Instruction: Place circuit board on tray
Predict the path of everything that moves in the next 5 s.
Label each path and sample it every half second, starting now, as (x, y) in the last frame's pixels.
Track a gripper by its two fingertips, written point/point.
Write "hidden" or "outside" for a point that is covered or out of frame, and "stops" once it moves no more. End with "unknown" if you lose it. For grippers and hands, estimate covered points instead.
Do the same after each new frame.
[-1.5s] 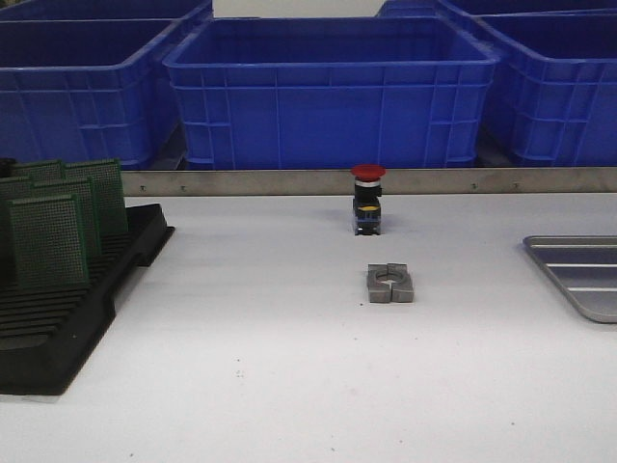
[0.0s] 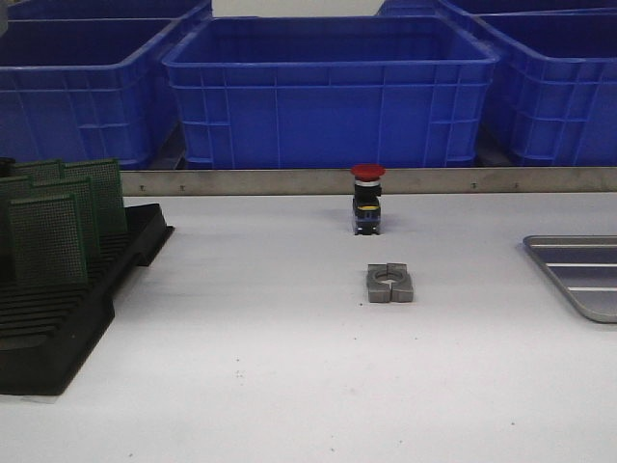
green perforated circuit board: hidden hidden hidden (60, 186) (146, 175) (232, 164) (268, 158) (270, 157) (271, 156) (269, 155) (299, 177)
robot's left gripper: outside outside outside (109, 185)/(108, 186) (294, 151)/(294, 151) (298, 150)/(298, 150) (298, 150)/(298, 150) (301, 148)/(301, 148) (302, 146)/(302, 146) (302, 146)/(302, 146) (301, 140)/(306, 146)
robot's right gripper: outside outside outside outside outside outside outside (578, 119)/outside (351, 177)/(381, 157) (259, 196)/(274, 188) (260, 192)/(261, 192)

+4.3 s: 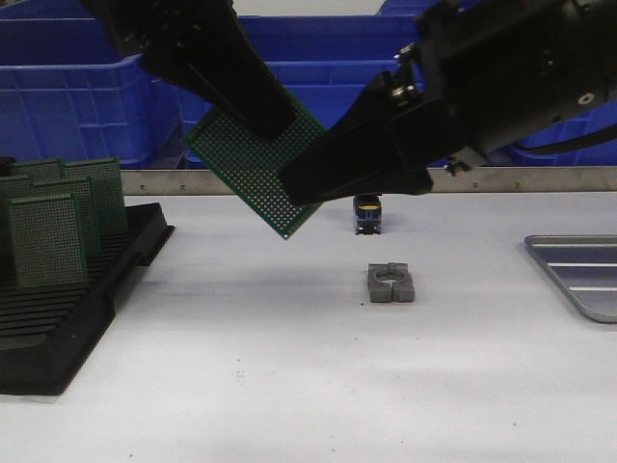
green perforated circuit board: (271, 156) (267, 154) (347, 211) (559, 186) (615, 225) (615, 278) stops
green perforated circuit board: (48, 242) (48, 242) (48, 242) (48, 242) (48, 242) (48, 242) (48, 242) (48, 242) (118, 170) (187, 142) (257, 145)
robot's left gripper: (302, 146)/(302, 146) (300, 147)/(300, 148) (296, 132)/(307, 145) (296, 131)/(308, 143) (273, 149)/(278, 173) (149, 188)/(126, 236) (57, 190)/(45, 232) (72, 237)/(64, 269) (85, 215)/(85, 216) (248, 94)/(248, 94) (356, 126)/(356, 126)
robot's right gripper: (264, 191)/(297, 174) (260, 196)/(261, 195) (335, 245)/(336, 246) (555, 209)/(557, 209) outside outside outside outside outside (489, 141)/(512, 143) (378, 178)/(398, 165)

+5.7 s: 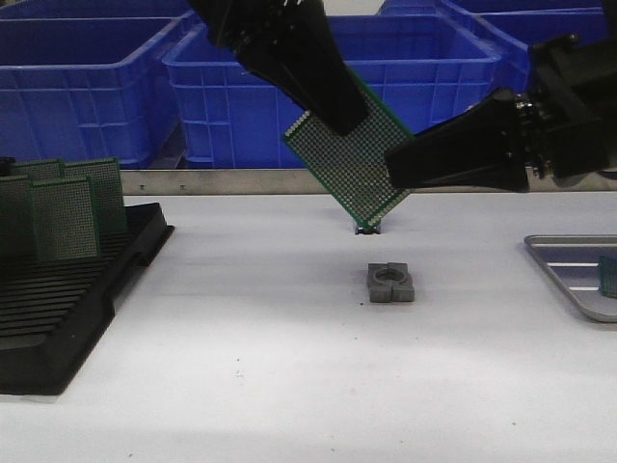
green perforated circuit board: (354, 149) (455, 186) (556, 224) (615, 250) (614, 257) (612, 264) stops
robot's left gripper: (377, 139)/(382, 139) (339, 118)/(358, 128) (326, 105)/(346, 114) (325, 109)/(343, 115) (277, 107)/(277, 107) outside outside outside stops
robot's right gripper: (380, 179)/(381, 178) (429, 194)/(429, 194) (615, 228)/(615, 229) outside outside (606, 96)/(606, 96) outside outside stops

